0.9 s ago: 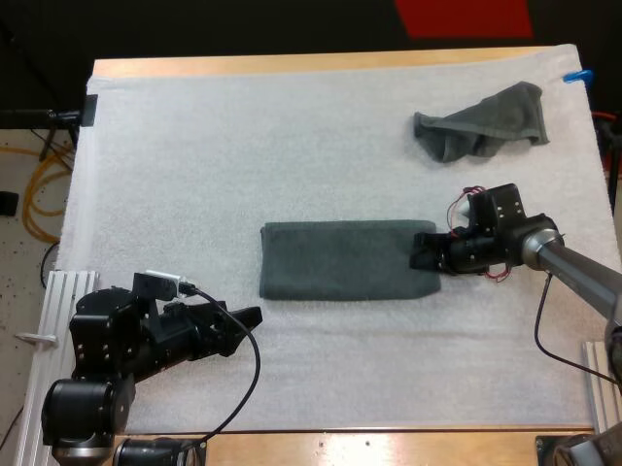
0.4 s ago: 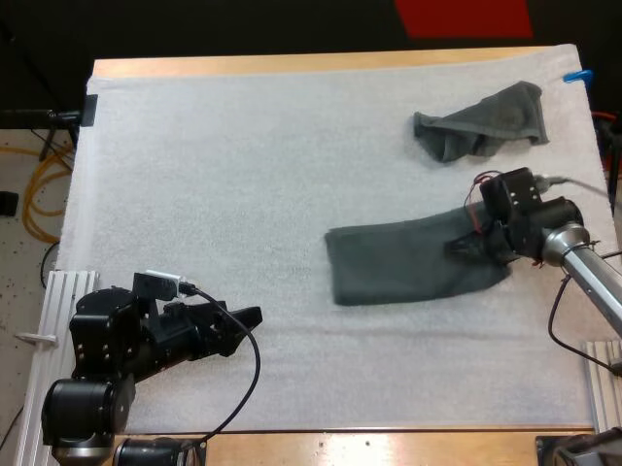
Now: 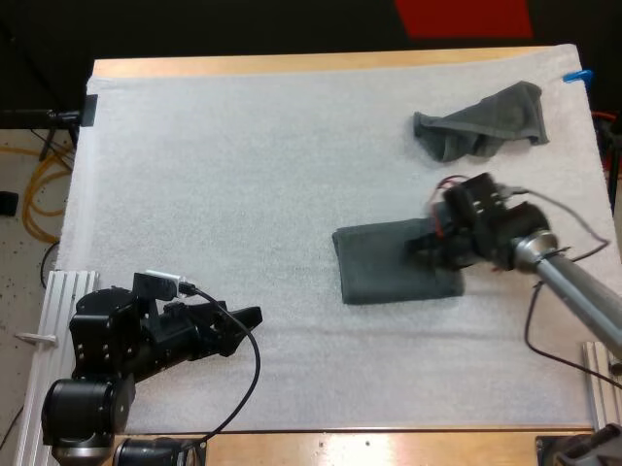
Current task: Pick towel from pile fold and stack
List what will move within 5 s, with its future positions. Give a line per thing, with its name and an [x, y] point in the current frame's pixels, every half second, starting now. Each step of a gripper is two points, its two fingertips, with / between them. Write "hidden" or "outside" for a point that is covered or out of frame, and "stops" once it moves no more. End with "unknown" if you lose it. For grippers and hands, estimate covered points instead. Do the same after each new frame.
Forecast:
dark grey folded towel: [400, 259] [383, 261] [383, 261] [383, 261] [383, 261] [383, 261] [383, 261] [385, 261] [381, 262] [322, 263] [213, 263]
robot's left gripper: [229, 308]/[258, 308] [230, 309]/[259, 309] [230, 299]/[259, 307] [230, 298]/[260, 306] [261, 280]/[294, 281] [322, 262]/[355, 252] [341, 265]/[374, 251] [360, 274]/[393, 262] [377, 274]/[393, 269] [327, 262]/[329, 262] [190, 256]/[191, 256]
robot's right gripper: [442, 248]/[443, 248] [382, 260]/[383, 260] [346, 257]/[374, 250] [365, 242]/[394, 220] [433, 264]/[471, 238] [464, 290]/[505, 263] [475, 300]/[517, 274] [475, 300]/[517, 274] [475, 300]/[518, 274] [475, 299]/[517, 273] [472, 293]/[514, 268]

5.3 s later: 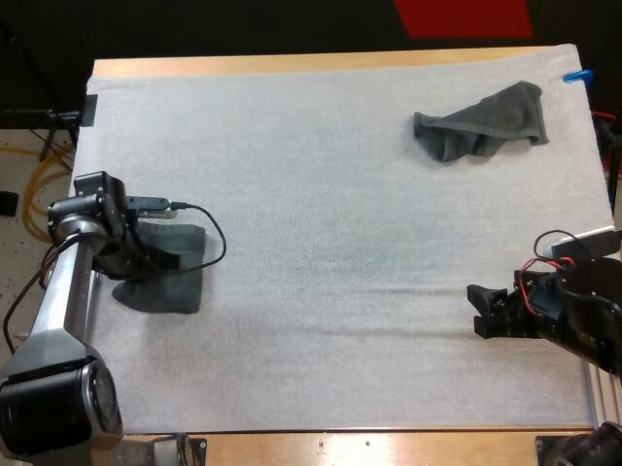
robot's left gripper: [143, 261]/[145, 261] [81, 236]/[108, 234] [148, 195]/[178, 196] [158, 209]/[189, 212] [91, 240]/[126, 238] [17, 391]/[61, 388] [29, 464]/[72, 462] [66, 416]/[104, 414] [112, 347]/[143, 343] [114, 334]/[145, 330] [114, 334]/[145, 330]
robot's right gripper: [472, 293]/[514, 268] [472, 293]/[514, 268] [469, 286]/[513, 265] [545, 230]/[596, 220] [591, 229]/outside outside outside [598, 318]/outside [576, 325]/outside stops

